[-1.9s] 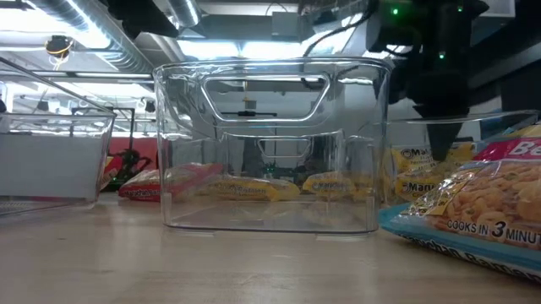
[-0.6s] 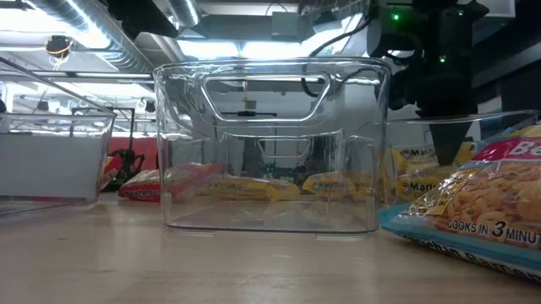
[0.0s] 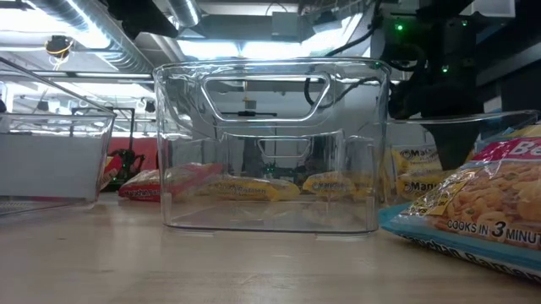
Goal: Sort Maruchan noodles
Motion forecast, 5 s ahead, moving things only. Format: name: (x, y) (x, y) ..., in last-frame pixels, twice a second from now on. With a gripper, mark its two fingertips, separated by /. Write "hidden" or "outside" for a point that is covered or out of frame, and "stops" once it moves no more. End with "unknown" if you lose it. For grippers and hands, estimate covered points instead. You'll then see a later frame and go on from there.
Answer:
yellow Maruchan ramen packet: (434, 158) (434, 158) (437, 155) (441, 152) (439, 157) (438, 163) (436, 170) stops
robot's right gripper: (447, 176)/(450, 177) (441, 157)/(441, 157) (434, 125)/(434, 125) (437, 138)/(438, 137) (429, 138)/(434, 136) (426, 138)/(431, 135) (416, 134)/(421, 130) (331, 64)/(338, 65) (294, 67)/(300, 72) (303, 139)/(309, 144) (328, 169)/(333, 172)

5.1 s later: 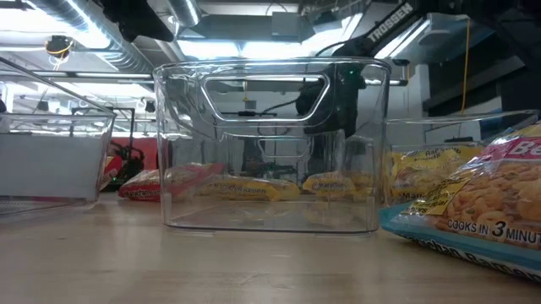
yellow Maruchan ramen packet: (337, 185) (336, 185) (336, 183) (332, 165) (321, 188) (321, 188) (321, 188) (321, 188) (320, 188) (317, 187) (314, 187)
robot's left gripper: (172, 38)/(172, 38) (171, 39)/(171, 39) (171, 39)/(171, 39) (171, 39)/(171, 39) (171, 40)/(171, 40) (156, 56)/(156, 56) (155, 60)/(155, 60) (159, 57)/(159, 57) stops
robot's right gripper: (331, 174)/(336, 177) (336, 188)/(341, 191) (341, 186)/(342, 186) (332, 133)/(332, 133) (313, 88)/(313, 88) (343, 124)/(344, 124) (329, 150)/(331, 151) (320, 153)/(323, 155) (322, 168)/(336, 172) (324, 185)/(338, 188) (324, 186)/(331, 188)

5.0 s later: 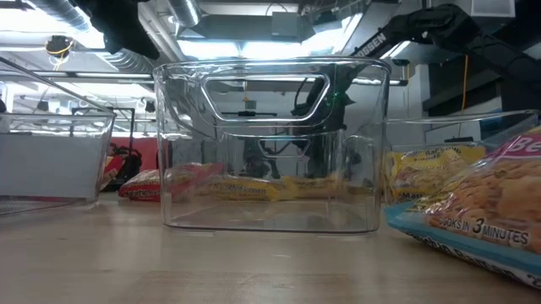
yellow Maruchan ramen packet: (314, 187) (330, 186) (341, 162) (367, 90) (384, 51) (393, 41) (412, 54) (428, 58) (444, 93) (449, 129) (446, 160)
robot's left gripper: (158, 56)/(158, 56) (158, 56)/(158, 56) (158, 56)/(158, 56) (222, 16)/(222, 16) outside (363, 21)/(363, 21) (377, 14)/(377, 14) (400, 39)/(400, 39) (399, 49)/(399, 49) stops
robot's right gripper: (324, 186)/(331, 188) (335, 185)/(335, 185) (345, 145)/(345, 145) (362, 72)/(362, 72) (385, 28)/(385, 28) (392, 17)/(392, 17) (407, 31)/(407, 31) (425, 37)/(425, 37) (441, 69)/(441, 69) (449, 103)/(449, 103) (455, 116)/(461, 118)

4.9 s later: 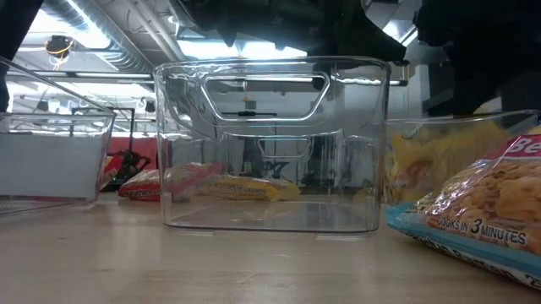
red Maruchan ramen packet: (98, 175) (98, 175) (98, 175) (98, 175) (98, 175) (98, 175) (98, 175) (98, 175) (101, 175) (99, 168) (93, 134)
robot's left gripper: (399, 50)/(399, 50) (372, 75)/(372, 75) (262, 94)/(262, 94) (159, 115)/(159, 115) (85, 124)/(85, 124) (110, 147)/(110, 147) (104, 148)/(108, 148) (97, 158)/(100, 158) (96, 169)/(98, 169) (106, 152)/(106, 152) (131, 86)/(131, 86)
robot's right gripper: (457, 117)/(460, 118) (436, 96)/(448, 100) (392, 65)/(404, 66) (335, 75)/(346, 80) (338, 78)/(347, 83) (333, 74)/(343, 81) stops

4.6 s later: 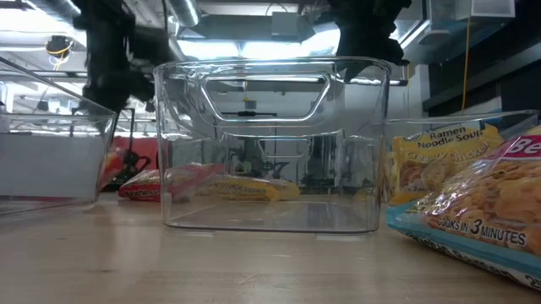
red Maruchan ramen packet: (98, 166) (91, 126) (85, 86) (78, 46) (71, 50) (63, 66) (25, 132) (3, 179) (3, 187) stops
robot's left gripper: (111, 139)/(111, 139) (138, 71)/(138, 71) (117, 17)/(117, 17) outside outside (79, 4)/(79, 4) (57, 13)/(57, 11) (80, 38)/(81, 36) (111, 46)/(112, 46) outside outside
robot's right gripper: (334, 73)/(343, 81) (334, 73)/(343, 81) (332, 84)/(341, 91) (331, 117)/(340, 123) (335, 126)/(343, 132) (337, 124)/(345, 131) (338, 123)/(346, 131) (338, 123)/(346, 131) (312, 38)/(315, 65) outside outside

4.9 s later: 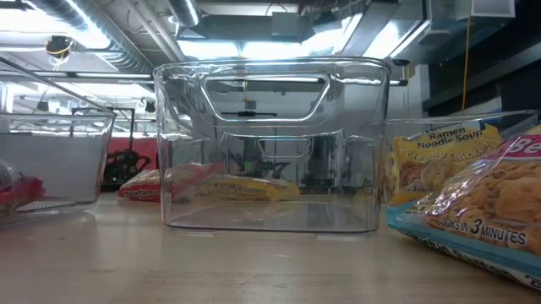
red Maruchan ramen packet: (3, 187) (3, 187) (3, 187) (3, 186) (3, 185) (5, 177) (10, 159) (17, 161) (20, 182) stops
robot's left gripper: outside outside outside outside outside outside outside (17, 103)/(17, 103) (32, 107)/(32, 107) outside outside

